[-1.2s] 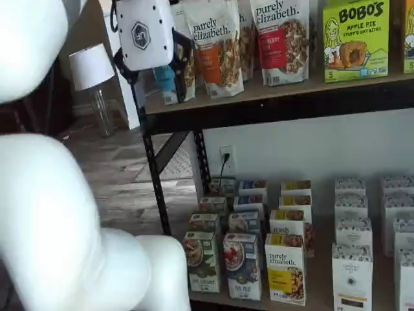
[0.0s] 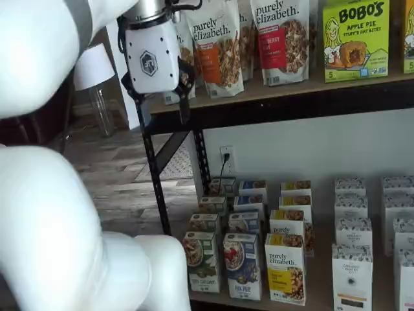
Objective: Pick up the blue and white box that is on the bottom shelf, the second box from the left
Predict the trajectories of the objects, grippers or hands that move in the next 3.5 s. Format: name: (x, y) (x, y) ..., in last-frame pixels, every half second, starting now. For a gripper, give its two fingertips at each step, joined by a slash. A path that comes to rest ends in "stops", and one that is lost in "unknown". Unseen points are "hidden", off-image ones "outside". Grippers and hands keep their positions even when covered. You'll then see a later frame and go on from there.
gripper: (148, 121)/(183, 118) (157, 145)/(191, 144) (165, 162)/(198, 160) (173, 179)/(204, 178) (178, 191)/(209, 191) (181, 200)/(211, 201) (184, 209)/(213, 210) (190, 218)/(218, 219)

